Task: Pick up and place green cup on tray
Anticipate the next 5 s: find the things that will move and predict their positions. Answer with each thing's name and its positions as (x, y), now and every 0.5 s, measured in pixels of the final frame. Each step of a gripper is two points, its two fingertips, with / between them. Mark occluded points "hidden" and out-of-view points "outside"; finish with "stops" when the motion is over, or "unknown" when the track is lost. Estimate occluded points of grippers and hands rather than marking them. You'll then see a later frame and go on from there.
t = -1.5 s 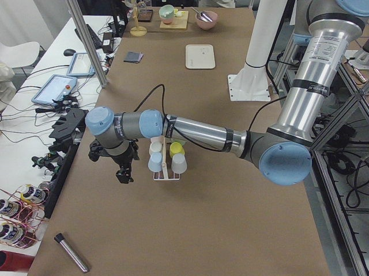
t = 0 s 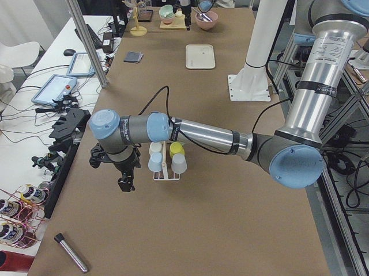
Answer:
robot's left gripper: (133, 189)/(139, 169) (136, 192)/(141, 172) (137, 190)/(142, 170) (142, 195)/(148, 174) (148, 216)/(156, 195) (161, 203)/(169, 183) (167, 176)/(175, 158) (176, 153)/(183, 137) (189, 140)/(193, 124) (204, 127)/(205, 112) (215, 123)/(215, 109)
robot's right gripper: (189, 30)/(190, 25) (193, 38)/(193, 32) (194, 41)/(193, 36) (195, 45)/(195, 40) (196, 46)/(195, 42) (196, 46)/(196, 43) stops

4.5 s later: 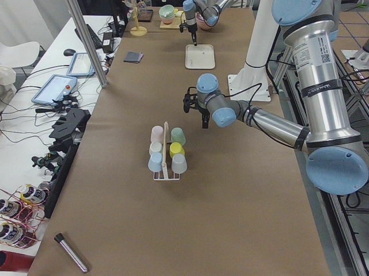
cream tray: (200, 56) (200, 56) (200, 56) (196, 57) (192, 57) (191, 64) (191, 73) (192, 82) (193, 88) (195, 94) (193, 95)
robot's left gripper: (205, 127)/(206, 111) (215, 123)/(216, 109) (218, 127)/(221, 114) (207, 127)/(218, 120) (200, 126)/(214, 128) (198, 122)/(210, 132) (196, 117)/(203, 132) (198, 118)/(201, 134) (197, 127)/(200, 142) (194, 131)/(198, 146) (193, 135)/(197, 150)
robot's right gripper: (196, 45)/(196, 45) (197, 45)/(197, 45) (197, 42)/(197, 42) (197, 40)/(197, 40) (190, 42)/(190, 42) (186, 51)/(186, 50) (187, 60)/(187, 60) (188, 69)/(188, 68) (189, 75)/(189, 75) (190, 78)/(190, 78) (190, 79)/(190, 78)

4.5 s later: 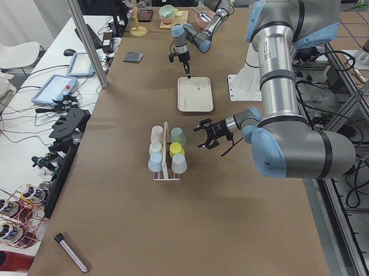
robot's left gripper: (194, 132)/(198, 146) (193, 135)/(197, 150) (195, 132)/(199, 146) (195, 125)/(196, 139) (194, 126)/(195, 140) (191, 128)/(193, 143) (191, 133)/(193, 148) (190, 132)/(192, 146) (189, 127)/(191, 141) (188, 128)/(190, 142) (187, 130)/(188, 144)
robot's right gripper: (190, 78)/(190, 78) (189, 79)/(189, 78) (189, 78)/(189, 78) (189, 78)/(189, 78) (184, 73)/(185, 69) (181, 59)/(183, 55) (185, 48)/(185, 45) (186, 40)/(186, 37) (184, 34)/(183, 32) (183, 28)/(181, 25) (184, 17)/(183, 12)

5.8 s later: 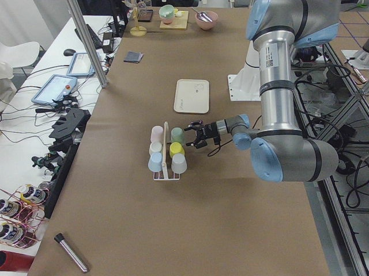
robot's left gripper: (184, 131)/(186, 145) (183, 131)/(185, 145) (181, 130)/(183, 144) (180, 132)/(182, 145) (179, 131)/(181, 145) (178, 131)/(180, 144) (177, 131)/(179, 144) (176, 131)/(178, 145) (175, 132)/(177, 144) stops

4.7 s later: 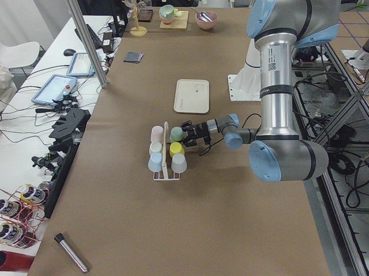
green cup: (177, 135) (177, 133) (177, 131) (176, 129) (175, 126) (174, 123) (172, 119) (171, 115) (171, 110) (172, 108) (173, 107)
robot's left gripper: (174, 133)/(176, 143) (174, 131)/(176, 141) (174, 129)/(175, 139) (174, 126)/(174, 136) (173, 124)/(173, 134) (171, 121)/(172, 131) (170, 117)/(171, 128) (169, 112)/(170, 122) (169, 106)/(169, 117) (169, 103)/(170, 115) (169, 101)/(171, 112)

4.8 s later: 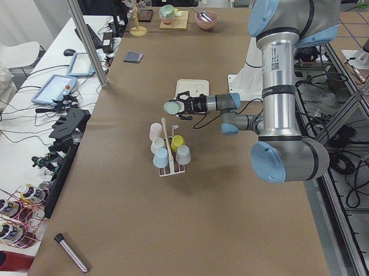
green cup: (172, 108) (174, 107) (176, 106) (181, 104) (180, 97) (180, 92) stops
robot's left gripper: (169, 102)/(171, 114) (170, 100)/(173, 110) (172, 103)/(176, 108) (176, 102)/(181, 103) (176, 94)/(180, 93) (176, 93)/(179, 90) (175, 92)/(178, 87) (176, 95)/(178, 89) (177, 97)/(180, 91) stops

